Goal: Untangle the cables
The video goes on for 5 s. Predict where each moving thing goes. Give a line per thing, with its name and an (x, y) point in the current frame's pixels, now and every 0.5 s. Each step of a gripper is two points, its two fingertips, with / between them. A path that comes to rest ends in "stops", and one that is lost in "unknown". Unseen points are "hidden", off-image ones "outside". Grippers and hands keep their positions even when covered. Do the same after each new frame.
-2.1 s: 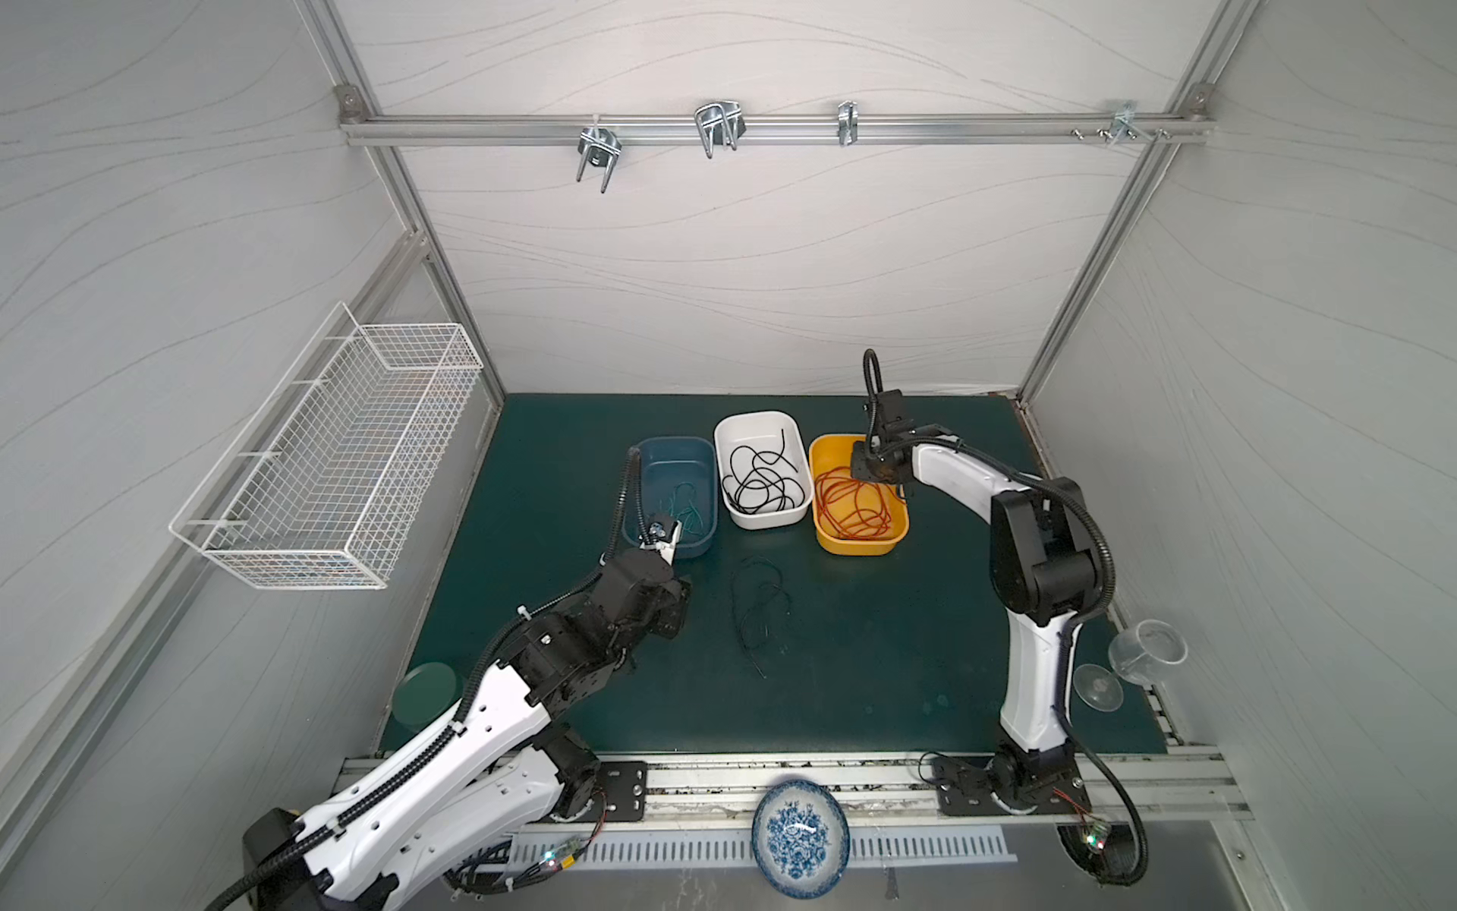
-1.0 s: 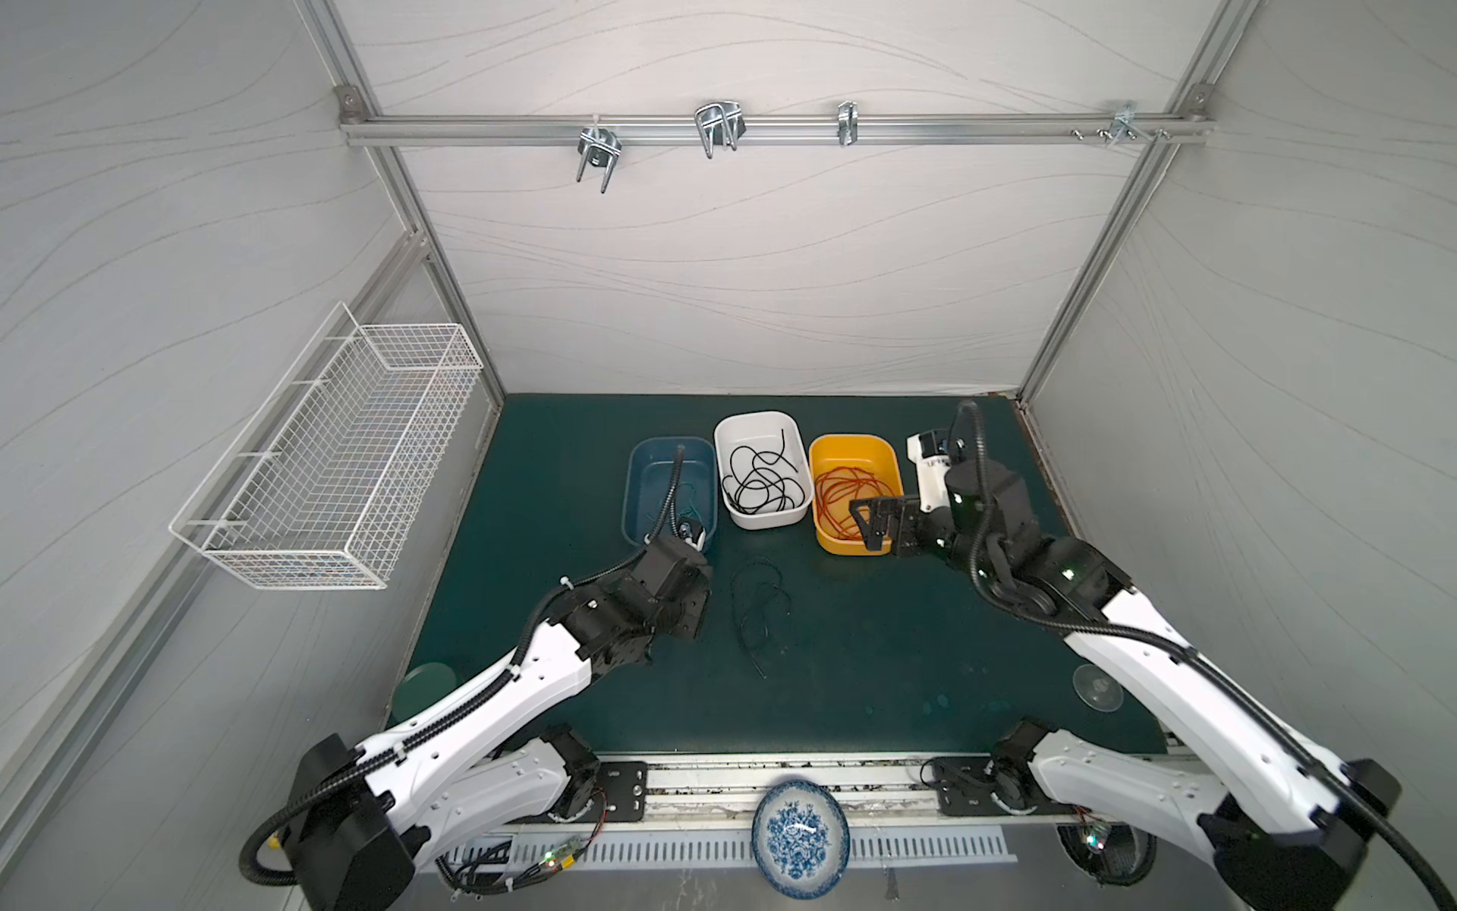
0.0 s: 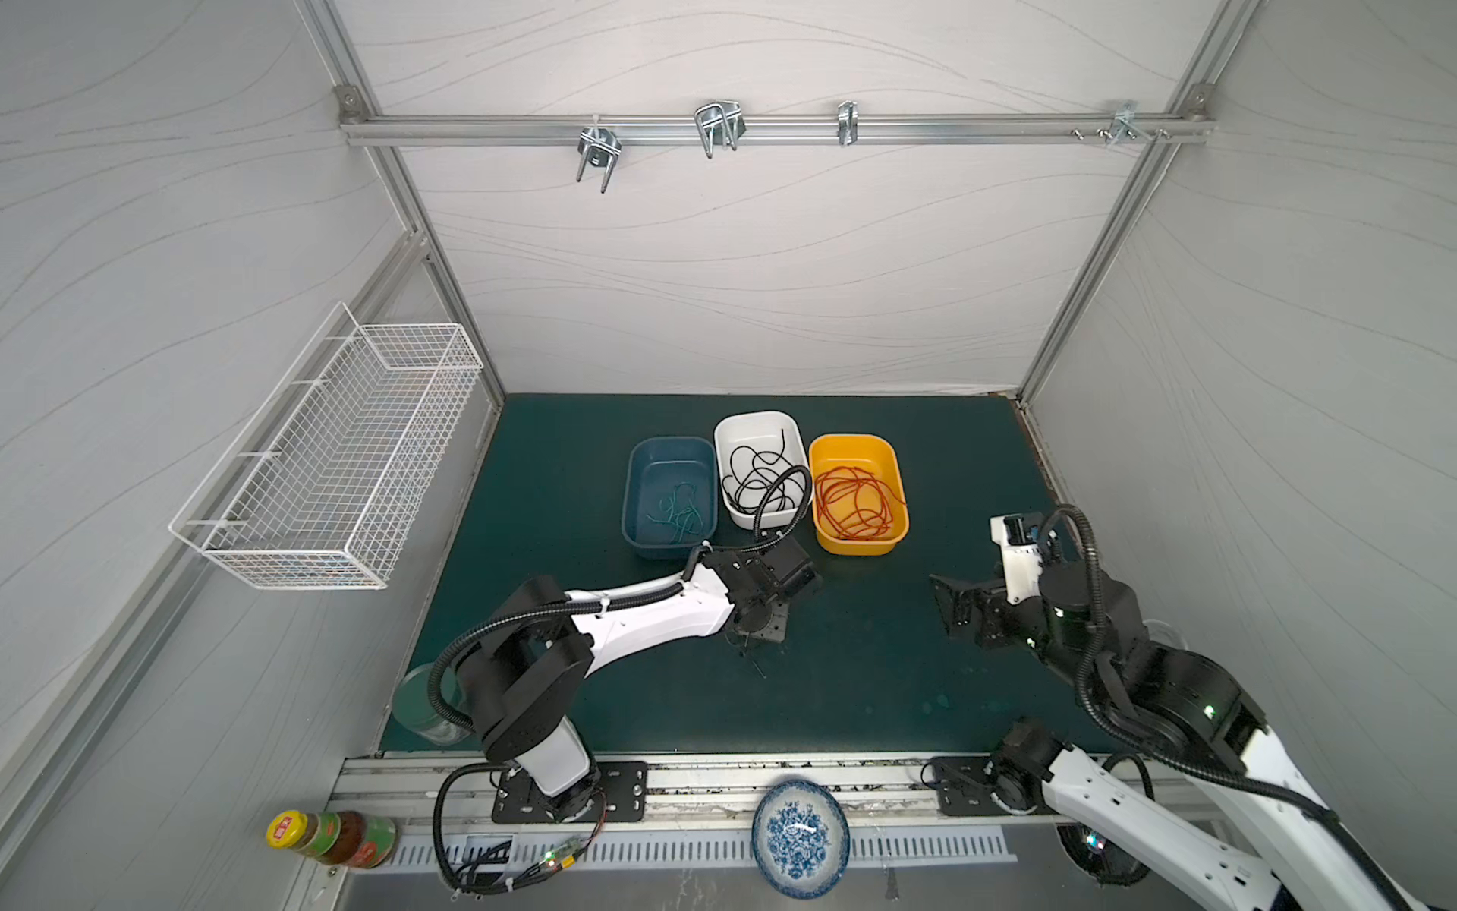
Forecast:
black cable: (758, 604) (758, 604) (758, 604) (758, 599) (756, 584) (758, 551) (765, 508) (763, 457) (767, 431) (767, 445) (767, 463)
left gripper: (781, 638)/(751, 635) (791, 629)/(765, 629) (786, 629)/(776, 629) (779, 616)/(770, 616) (770, 596)/(761, 596) (767, 567)/(758, 567) (768, 528)/(759, 528) (762, 464)/(753, 464) (770, 434)/(761, 434) (774, 450)/(765, 450) (776, 468)/(767, 468)

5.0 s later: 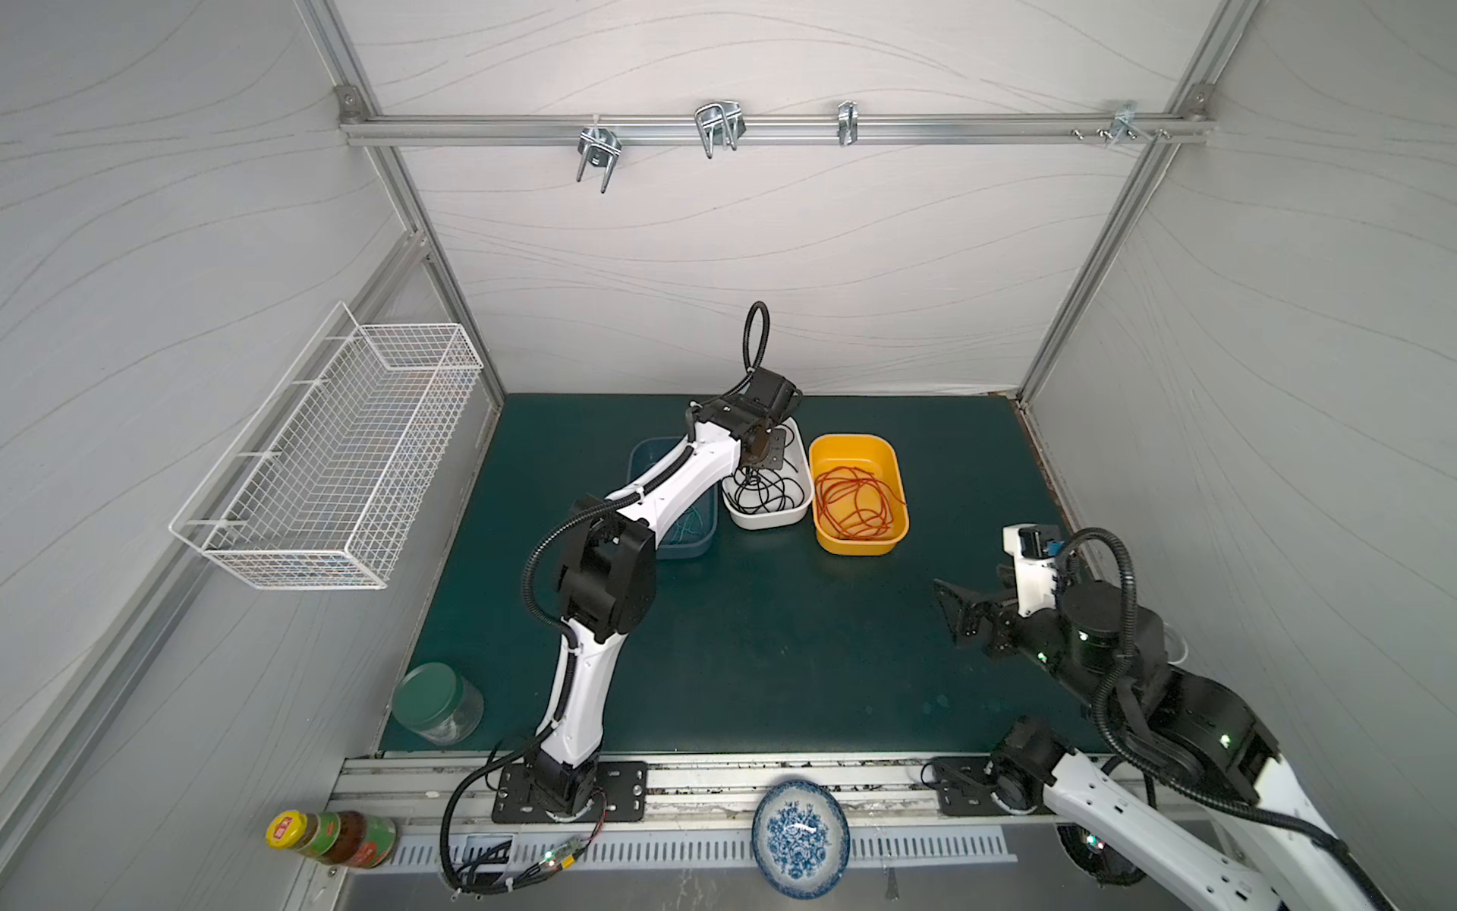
left gripper: (776, 467)/(767, 467) (774, 488)/(765, 488) (777, 493)/(761, 492) (781, 496)/(756, 494) (784, 475)/(758, 473) (784, 439)/(758, 439) (738, 470)/(713, 472) (682, 536)/(660, 538) (653, 565)/(631, 567) (634, 571)/(611, 574) (622, 557)/(599, 561)
right gripper: (956, 638)/(936, 583) (956, 638)/(936, 583) (956, 638)/(936, 583) (956, 638)/(936, 583) (956, 638)/(936, 583) (956, 638)/(936, 583) (956, 638)/(936, 583) (949, 633)/(932, 578) (934, 617)/(922, 565) (936, 590)/(933, 544) (955, 551)/(963, 519)

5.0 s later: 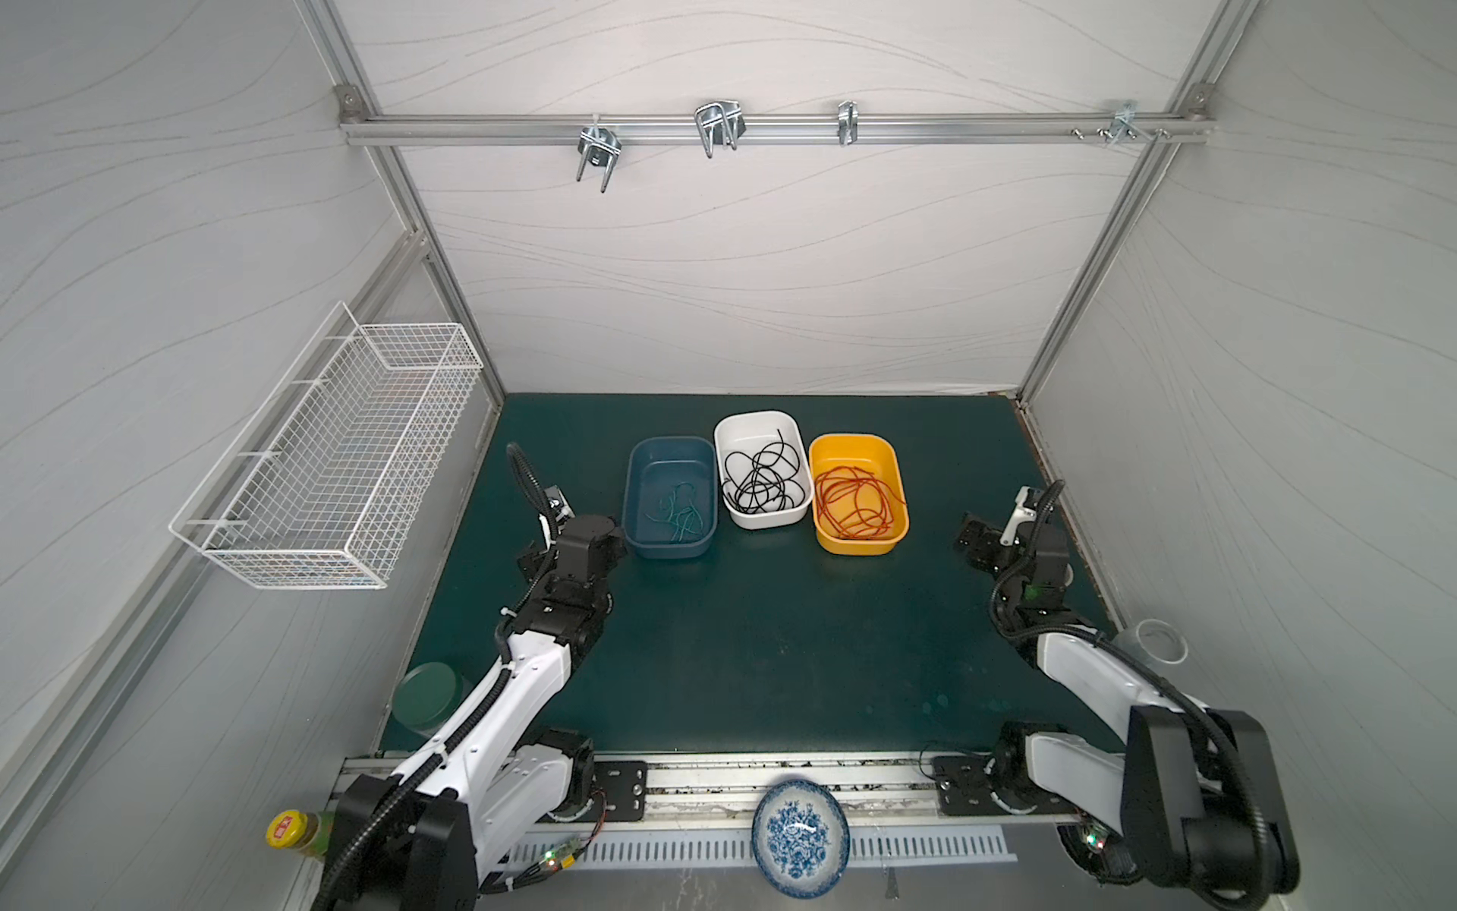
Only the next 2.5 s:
right gripper: (956, 549)/(965, 517) (924, 551)/(933, 524) stops

